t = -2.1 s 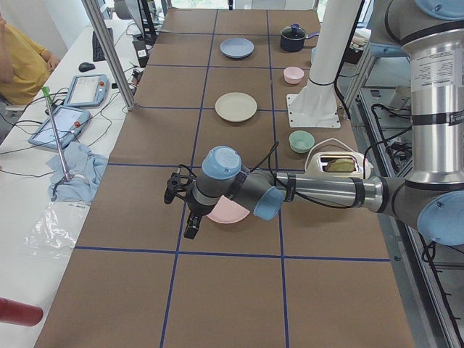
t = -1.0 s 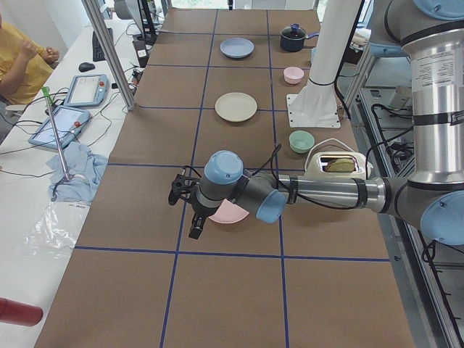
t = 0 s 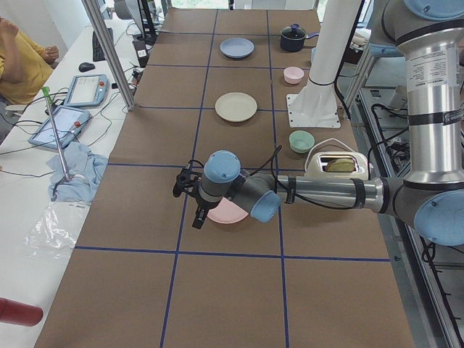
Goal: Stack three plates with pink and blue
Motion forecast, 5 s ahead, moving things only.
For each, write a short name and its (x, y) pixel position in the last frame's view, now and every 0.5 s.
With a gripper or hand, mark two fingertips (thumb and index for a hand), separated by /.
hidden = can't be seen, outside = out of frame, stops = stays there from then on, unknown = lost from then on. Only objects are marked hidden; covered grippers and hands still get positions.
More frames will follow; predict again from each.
pink plate: (228, 199) (228, 199) (228, 199) (228, 199) (228, 199) (233, 196) (235, 183) (230, 150) (230, 122) (232, 112) (234, 102)
hand on the left: (11, 24)/(17, 29) (24, 30)/(30, 35) (36, 36)/(42, 41) (46, 44)/(52, 47) (57, 51)/(63, 54) stops
robot's left gripper: (197, 222)/(206, 200) (205, 225)/(212, 203) (212, 234)/(219, 213) (216, 233)/(223, 213) (222, 233)/(228, 215) (228, 227)/(228, 224) (233, 207)/(233, 206) (227, 177)/(228, 176) (228, 133)/(228, 132) (236, 110)/(235, 109) (237, 110)/(236, 110)
robot's right gripper: (232, 10)/(231, 5) (232, 10)/(231, 5) (232, 10)/(231, 5) (233, 11)/(231, 6) (233, 11)/(231, 6) (233, 11)/(231, 6) (233, 11)/(231, 6) (232, 13)/(231, 7) (233, 19)/(230, 14) (234, 22)/(231, 18) (235, 23)/(231, 19)

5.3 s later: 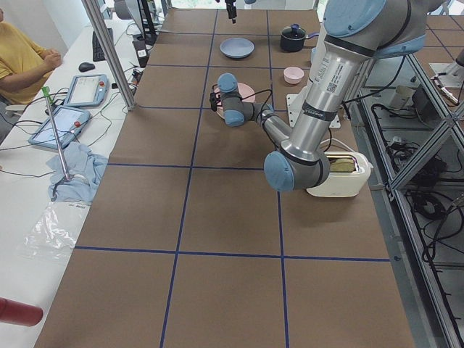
blue plate: (237, 48) (237, 48) (237, 48) (237, 48) (237, 48) (237, 48) (237, 48) (235, 48) (233, 55) (231, 65) (230, 74)
robot's left gripper: (237, 113)/(237, 112) (242, 117)/(241, 109) (239, 108)/(238, 96) (237, 105)/(236, 93) (236, 105)/(235, 93) (236, 105)/(235, 92) (236, 105)/(235, 92) (236, 104)/(235, 92) (236, 103)/(235, 90) (239, 103)/(238, 91) (231, 116)/(231, 102)
robot's right gripper: (235, 23)/(231, 19) (235, 24)/(232, 19) (235, 26)/(231, 22) (234, 28)/(233, 24) (236, 34)/(234, 30) (234, 38)/(232, 34) (234, 42)/(232, 38) (234, 42)/(233, 42) (231, 41)/(231, 41) (228, 45)/(228, 45) (233, 67)/(233, 67)

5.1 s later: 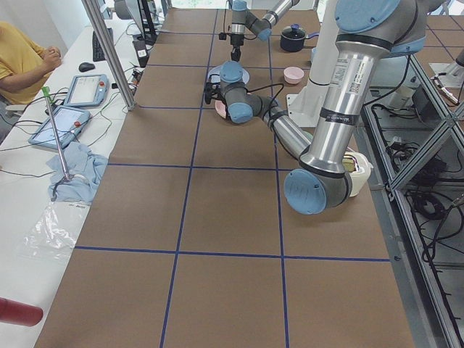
blue plate: (229, 77) (234, 86) (239, 95) (238, 99) (236, 104) stops
hand on the left: (53, 51)/(59, 55) (53, 53)/(59, 57) (52, 54)/(58, 58) (26, 32)/(31, 36) (2, 10)/(5, 15) (12, 19)/(17, 23) (22, 28)/(28, 30) (30, 35)/(38, 37) (30, 35)/(38, 37) (29, 33)/(36, 34) (25, 28)/(33, 26)
hand on the right: (51, 48)/(58, 49) (45, 44)/(49, 42) (38, 41)/(41, 36) (37, 39)/(39, 35) (36, 38)/(38, 34) (35, 37)/(38, 33) (34, 35)/(37, 33) (33, 34)/(37, 32) (34, 35)/(37, 33) (33, 34)/(37, 31) (32, 29)/(36, 25)
robot's left gripper: (229, 118)/(230, 104) (227, 120)/(228, 106) (226, 120)/(228, 107) (226, 121)/(227, 107) (222, 130)/(225, 116) (209, 160)/(216, 146) (191, 212)/(205, 194) (187, 239)/(201, 217) (183, 236)/(196, 212) (186, 228)/(200, 206) (178, 218)/(194, 196)
robot's right gripper: (236, 70)/(236, 70) (243, 81)/(243, 81) (244, 86)/(245, 86) (243, 86)/(245, 84) (234, 71)/(238, 68) (231, 39)/(232, 35) (233, 13)/(233, 7) (236, 5)/outside (236, 5)/outside (233, 8)/(232, 3) (229, 10)/(228, 5)

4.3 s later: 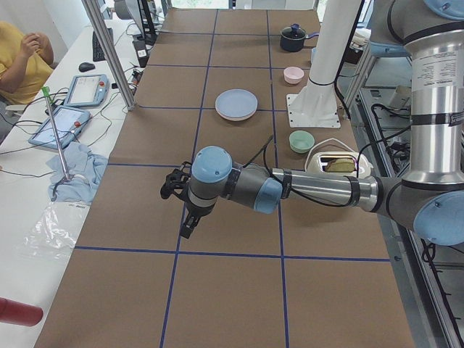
hand on the left: (30, 36)/(38, 38) (27, 30)/(34, 29) (23, 25)/(31, 21) (17, 21)/(25, 15) (11, 17)/(17, 10) (5, 14)/(10, 4) (6, 13)/(11, 4) (7, 13)/(12, 4) (8, 13)/(14, 4) (10, 15)/(16, 6) (12, 18)/(18, 8)
hand on the right: (34, 36)/(38, 34) (33, 31)/(37, 28) (32, 27)/(36, 21) (29, 24)/(31, 16) (25, 21)/(25, 12) (21, 18)/(18, 7) (22, 19)/(18, 6) (24, 19)/(20, 6) (26, 19)/(21, 5) (27, 20)/(23, 6) (28, 20)/(25, 8)
robot's left gripper: (187, 232)/(201, 209) (182, 223)/(197, 201) (178, 215)/(193, 194) (178, 213)/(194, 192) stops

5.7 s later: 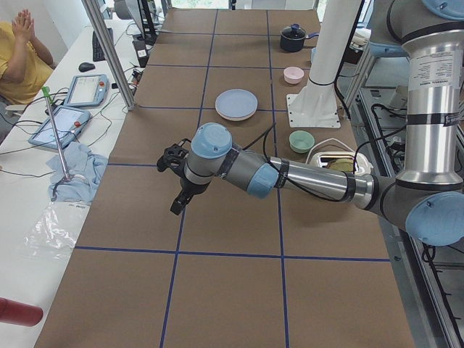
hand on the left: (14, 22)/(20, 12) (14, 23)/(20, 13) (15, 24)/(20, 14) (16, 25)/(20, 15) (12, 24)/(17, 13) (8, 22)/(13, 11) (5, 20)/(10, 10) (12, 24)/(18, 13) (13, 24)/(19, 13) (12, 24)/(17, 14) (4, 24)/(9, 13)
hand on the right: (29, 21)/(28, 10) (27, 20)/(27, 9) (25, 19)/(26, 7) (23, 18)/(25, 6) (23, 19)/(23, 8) (23, 21)/(20, 10) (23, 23)/(18, 12) (26, 21)/(25, 9) (26, 21)/(25, 11) (25, 22)/(23, 13) (22, 24)/(17, 14)

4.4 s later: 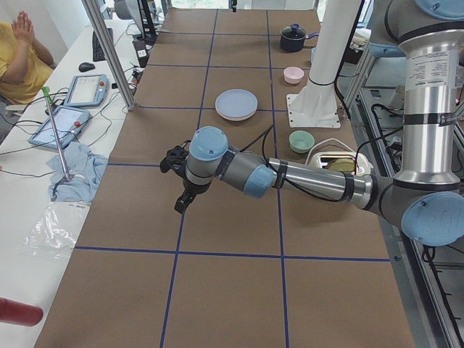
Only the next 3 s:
hand on the right: (26, 22)/(25, 12) (23, 24)/(18, 13) (23, 25)/(18, 14) (26, 25)/(23, 15) (24, 26)/(21, 17) (22, 27)/(20, 20) (20, 28)/(19, 22)

